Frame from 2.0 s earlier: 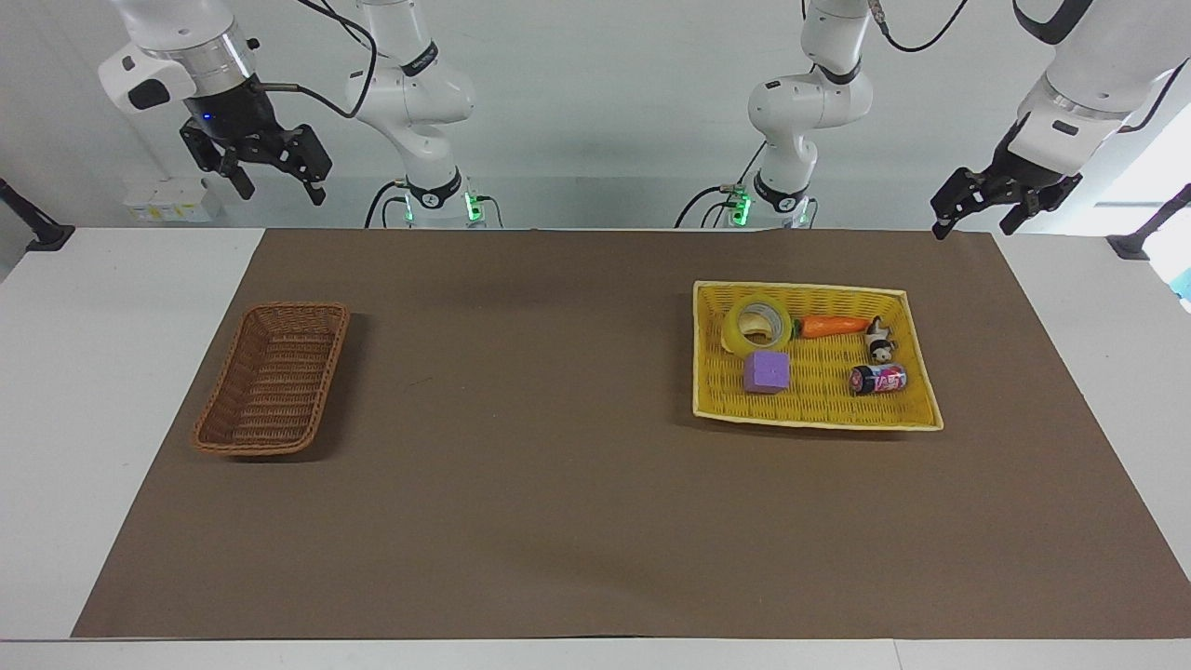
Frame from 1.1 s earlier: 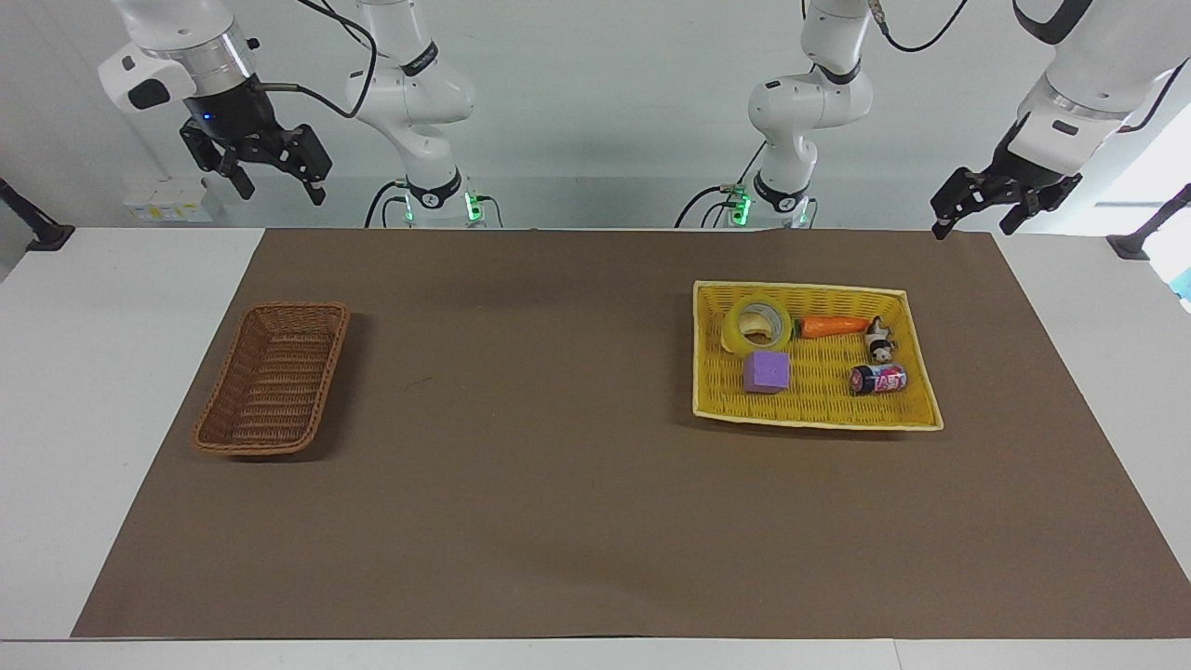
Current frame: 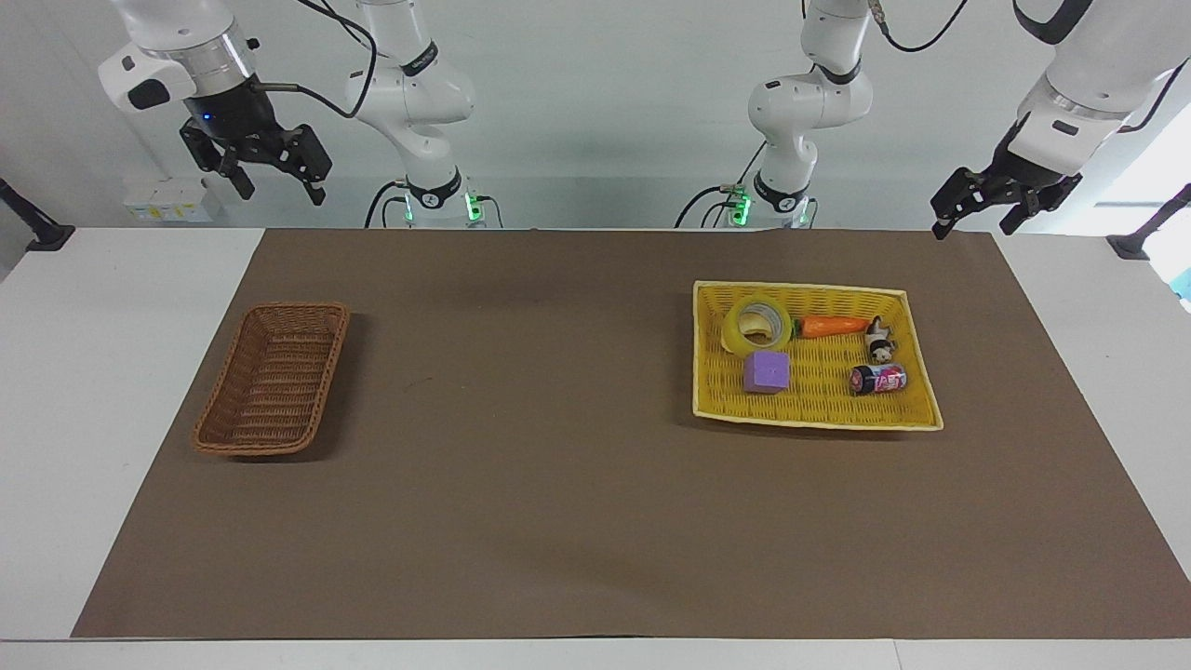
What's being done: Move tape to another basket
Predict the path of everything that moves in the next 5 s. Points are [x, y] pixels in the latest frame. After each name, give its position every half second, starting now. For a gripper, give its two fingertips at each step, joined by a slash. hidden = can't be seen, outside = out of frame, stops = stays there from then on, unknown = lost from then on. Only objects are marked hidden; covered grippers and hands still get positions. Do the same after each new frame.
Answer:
yellow tape roll: [756, 326] [756, 326] [756, 326] [756, 326] [756, 326] [756, 326] [758, 324] [779, 314] [780, 313] [718, 325] [639, 313]
right gripper: [940, 236]/[1007, 231] [919, 236]/[987, 234] [870, 267]/[935, 271] [822, 301]/[883, 310] [784, 334]/[838, 347] [754, 342]/[801, 357] [757, 337]/[789, 346] [782, 323]/[804, 331] [791, 317]/[806, 324] [737, 325]/[751, 330] [657, 313]/[672, 317]

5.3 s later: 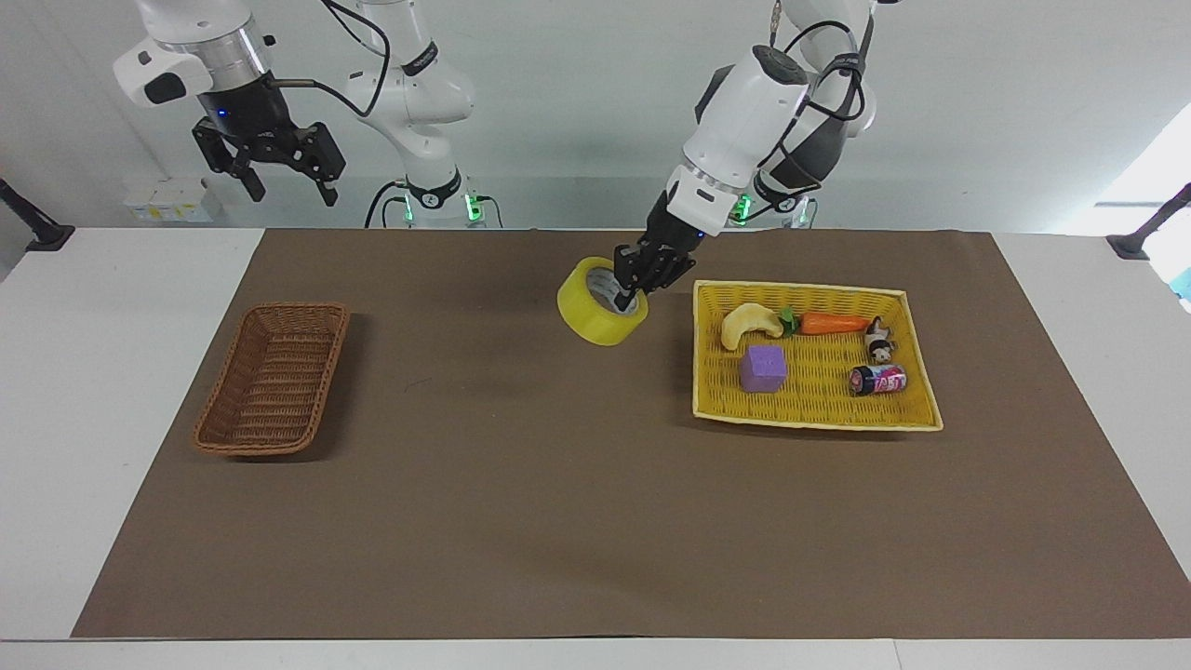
yellow tape roll: [603, 301] [554, 286] [524, 280] [511, 277] [505, 274] [479, 269] [389, 270] [307, 283] [290, 333] [277, 354] [280, 358]
left gripper: [259, 197]/[331, 203] [377, 239]/[442, 223] [450, 272]/[507, 240] [460, 290]/[510, 255] [464, 279]/[498, 253] [439, 281]/[471, 252] [349, 281]/[376, 257] [271, 291]/[297, 273] [262, 337]/[294, 324] [252, 359]/[285, 345] [255, 363]/[288, 349]
right gripper: [620, 301]/[635, 305] [571, 288]/[586, 293] [541, 281]/[556, 286] [530, 277]/[545, 281] [524, 271]/[548, 280] [533, 254]/[578, 269] [602, 269]/[648, 271] [714, 309]/[760, 304] [843, 338]/[896, 337] [881, 283]/[950, 290] [900, 236]/[973, 243]

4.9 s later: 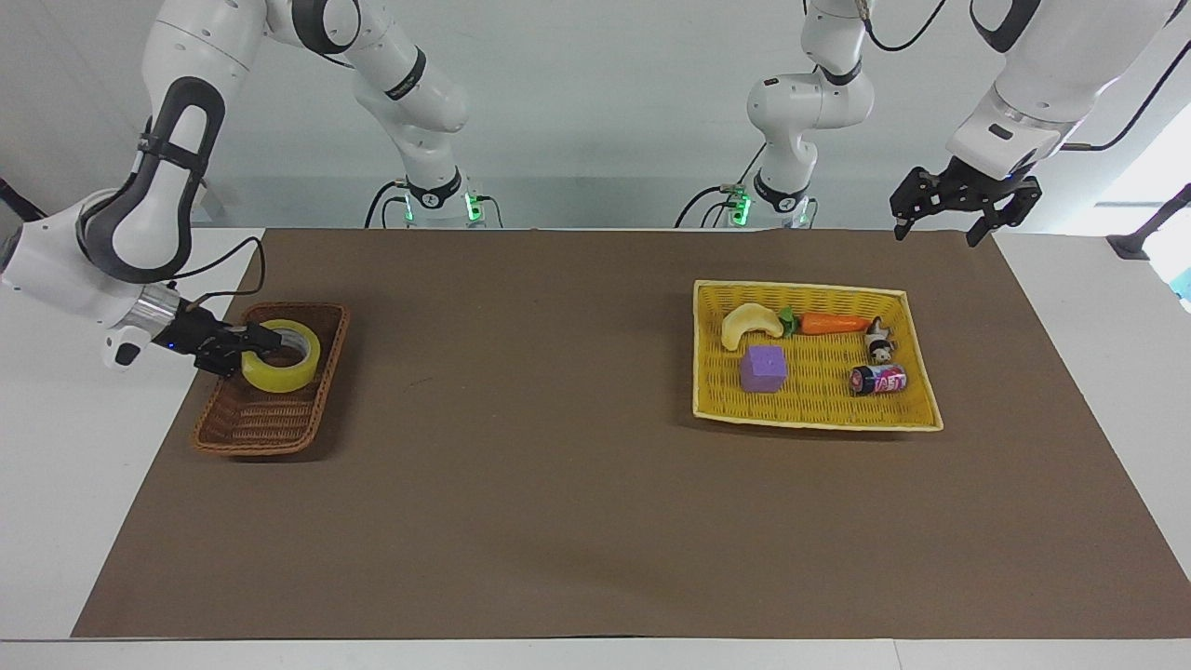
yellow tape roll: [279, 356] [281, 366] [276, 375] stops
left gripper: [255, 361]/[288, 346] [255, 373]/[288, 359] [239, 388]/[280, 368] [231, 393]/[284, 374] [252, 374]/[319, 374] [243, 288]/[314, 296] [204, 213]/[275, 224] [234, 198]/[297, 213] stops

